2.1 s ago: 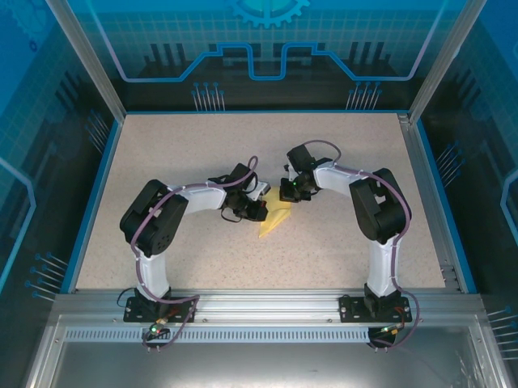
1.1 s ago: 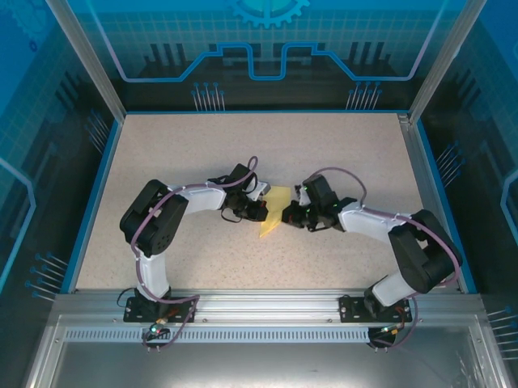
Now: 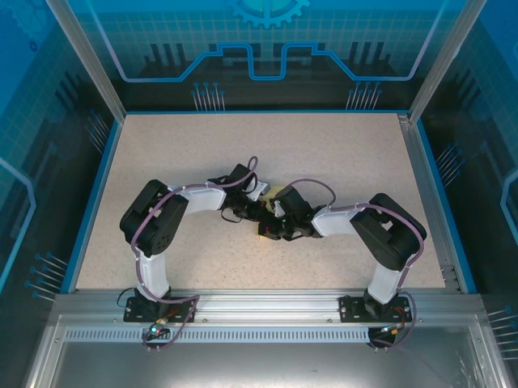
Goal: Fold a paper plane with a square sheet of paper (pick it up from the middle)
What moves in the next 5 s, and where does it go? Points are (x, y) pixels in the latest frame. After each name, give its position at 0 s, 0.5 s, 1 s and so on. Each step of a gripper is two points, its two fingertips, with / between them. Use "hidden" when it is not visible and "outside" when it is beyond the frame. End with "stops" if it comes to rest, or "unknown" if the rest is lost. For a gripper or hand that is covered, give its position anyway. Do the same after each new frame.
robot's right gripper: (258, 233)/(258, 233) (259, 235)/(259, 235) (264, 227)/(264, 227) (267, 228)/(267, 228) (271, 224)/(271, 224) (276, 220)/(276, 220) (278, 217)/(278, 217) (282, 214)/(282, 214) (283, 214)/(283, 214) (288, 210)/(288, 210) (289, 210)/(289, 210)

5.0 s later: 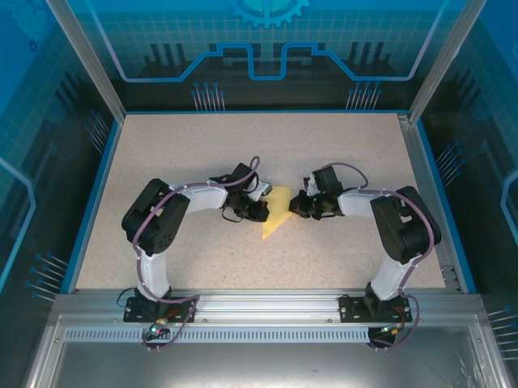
robot's left gripper: (266, 219)/(266, 219) (266, 219)/(266, 219) (261, 206)/(267, 207) (277, 222)/(279, 222) (272, 234)/(274, 233) (261, 243)/(263, 243) (269, 223)/(272, 222) (268, 230)/(269, 230) stops
robot's right gripper: (289, 210)/(289, 210) (284, 213)/(284, 213) (284, 213)/(284, 213) (284, 213)/(284, 213) (284, 213)/(284, 213) (284, 213)/(284, 213) (284, 213)/(284, 213) (285, 213)/(285, 213) (276, 219)/(276, 219) (284, 217)/(284, 217) (293, 210)/(293, 210)

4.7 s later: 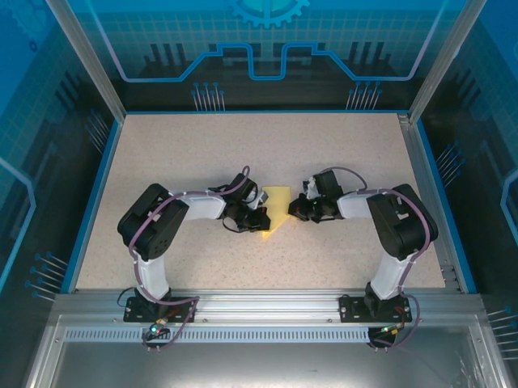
robot's left gripper: (268, 230)/(268, 230) (265, 231)/(266, 231) (264, 214)/(268, 214) (263, 218)/(267, 218) (262, 220)/(264, 220) (262, 220)/(265, 220) (261, 213)/(267, 214) (262, 224)/(272, 225) (260, 223)/(272, 226) (260, 227)/(274, 233) (258, 225)/(270, 230)
robot's right gripper: (289, 213)/(289, 213) (297, 207)/(297, 207) (289, 211)/(294, 214) (286, 214)/(292, 218) (282, 214)/(288, 218) (280, 210)/(286, 213) (278, 203)/(283, 206) (277, 202)/(282, 205) stops

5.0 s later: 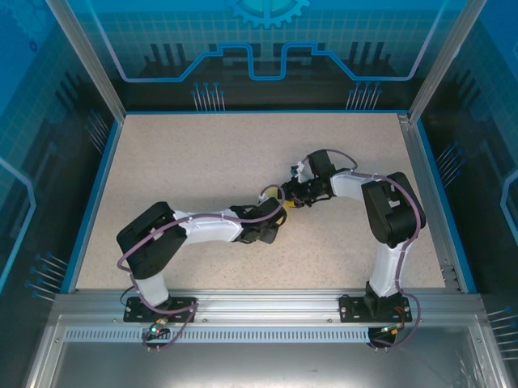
robot's right gripper: (276, 199)/(280, 202) (276, 201)/(280, 203) (277, 201)/(280, 203) (277, 201)/(280, 203) (276, 201)/(279, 203) (283, 189)/(290, 194) (286, 202)/(291, 204) (278, 208)/(279, 209) (269, 207)/(270, 207) stops

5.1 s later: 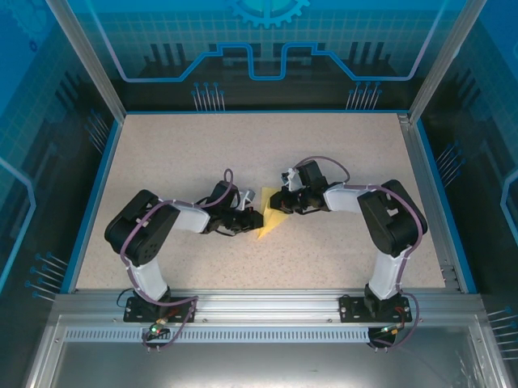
robot's right gripper: (268, 206)/(269, 207) (269, 208)/(273, 209) (269, 207)/(273, 208) (270, 207)/(273, 208) (270, 207)/(273, 208) (271, 206)/(275, 208) (279, 205)/(284, 207) (277, 209)/(282, 211) (271, 210)/(272, 211) stops

